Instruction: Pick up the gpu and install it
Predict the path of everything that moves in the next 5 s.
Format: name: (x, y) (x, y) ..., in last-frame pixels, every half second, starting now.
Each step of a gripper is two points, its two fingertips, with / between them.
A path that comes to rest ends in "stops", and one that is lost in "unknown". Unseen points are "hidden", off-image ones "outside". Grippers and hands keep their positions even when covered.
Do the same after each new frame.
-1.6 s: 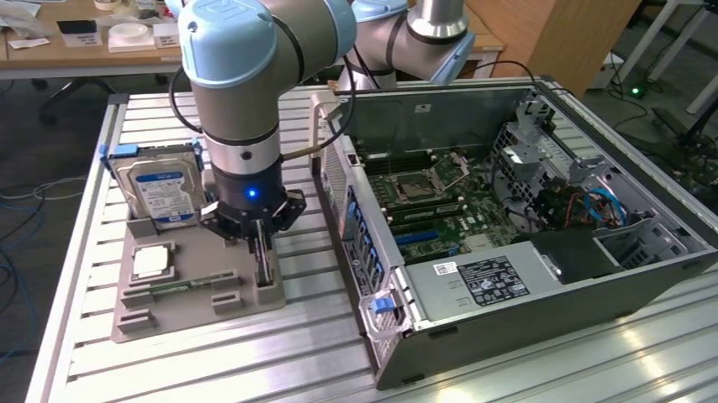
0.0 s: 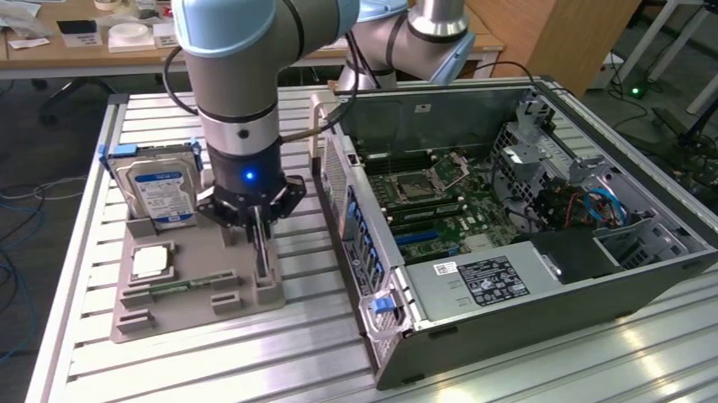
graphics card with black fan: (258, 236) (257, 231) (256, 225) (256, 219) (255, 213) (254, 207) (254, 200) (253, 194) (252, 189) (252, 184) (251, 179)
gripper: (264, 235)/(251, 238) (264, 230)/(250, 232) (263, 223)/(249, 226) (262, 217)/(248, 219) (261, 210)/(247, 212) (261, 204)/(246, 206) (260, 197)/(245, 200) (260, 195)/(244, 198) (259, 188)/(243, 190) (258, 179)/(242, 181) (257, 172)/(240, 174)

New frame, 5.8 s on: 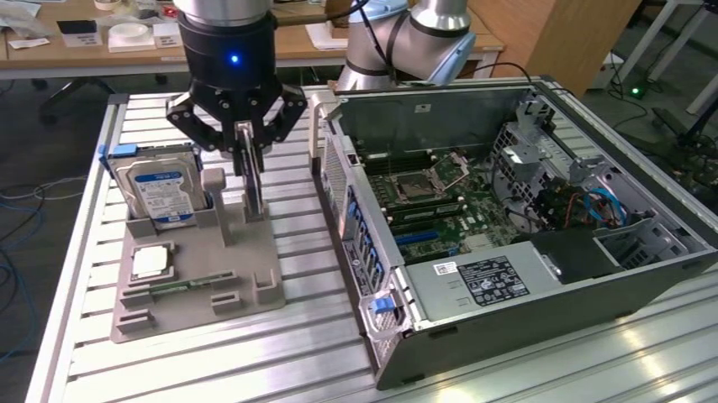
graphics card with black fan: (250, 170) (249, 166) (248, 159) (247, 150) (245, 140) (244, 127) (242, 113) (241, 100) (240, 88) (243, 83) (249, 82)
gripper: (256, 168)/(240, 170) (256, 165)/(239, 167) (255, 158)/(238, 160) (254, 147)/(237, 150) (253, 140)/(235, 142) (252, 129)/(233, 131) (251, 116)/(231, 118) (249, 103)/(230, 105) (248, 92)/(228, 93) (253, 89)/(232, 91) (261, 89)/(241, 90)

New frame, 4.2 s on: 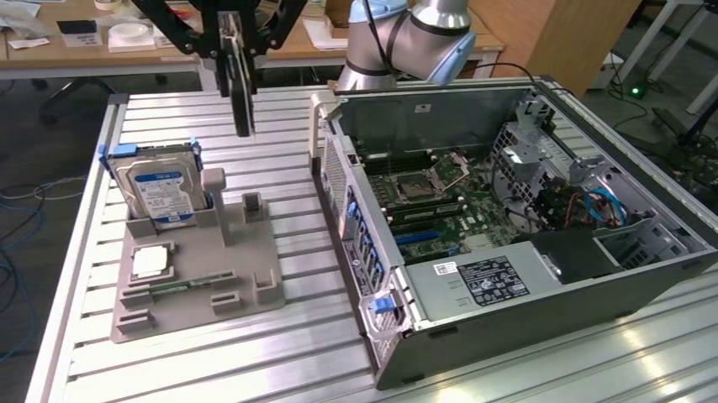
graphics card with black fan: (239, 83) (245, 83) (252, 82) (258, 82) (265, 82) (272, 80) (280, 79) (294, 79) (310, 78) (325, 78) (339, 77)
gripper: (248, 90)/(228, 91) (256, 89)/(236, 91) (265, 89)/(245, 90) (269, 89)/(249, 90) (273, 89)/(253, 90) (281, 88)/(262, 89) (289, 88)/(270, 89) (302, 87)/(283, 88) (313, 87)/(295, 88) (327, 86)/(309, 87) (340, 86)/(322, 86)

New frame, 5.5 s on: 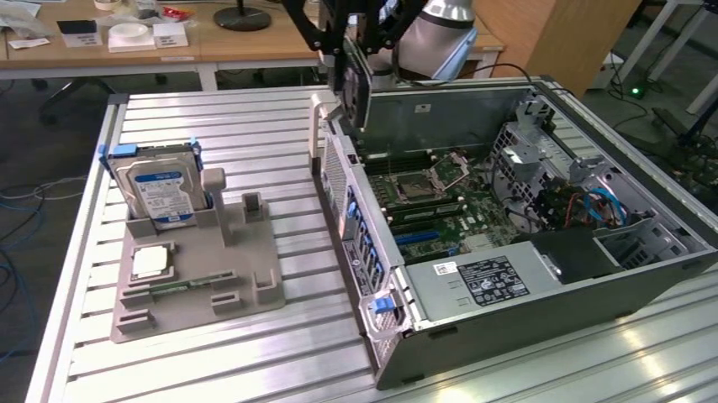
graphics card with black fan: (353, 77) (364, 77) (374, 76) (384, 75) (396, 74) (409, 74) (422, 73) (432, 72) (442, 71) (449, 71) (458, 71)
gripper: (353, 85)/(336, 86) (364, 85)/(347, 85) (372, 84)/(355, 85) (381, 84)/(365, 84) (392, 83)/(376, 84) (404, 83)/(388, 84) (417, 82)/(401, 83) (426, 82)/(411, 83) (435, 81)/(420, 82) (443, 81)/(428, 82) (453, 80)/(439, 81)

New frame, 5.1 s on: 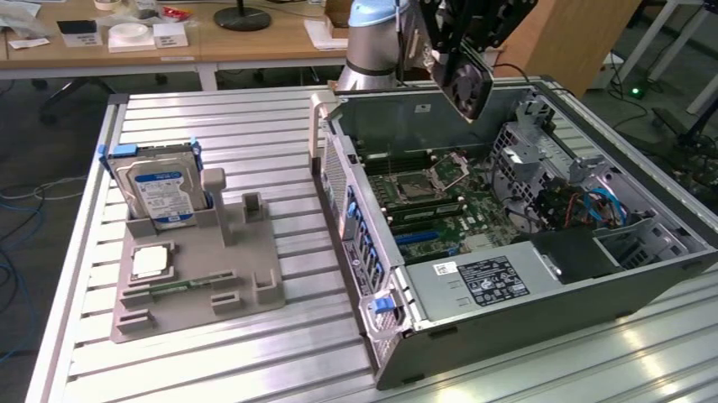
graphics card with black fan: (460, 71) (470, 70) (479, 69) (489, 69) (498, 69) (507, 68) (513, 68) stops
gripper: (455, 80)/(441, 81) (466, 80)/(452, 81) (476, 79)/(462, 80) (486, 79)/(472, 80) (495, 78)/(482, 79) (505, 78)/(491, 79) (512, 77)/(499, 78) stops

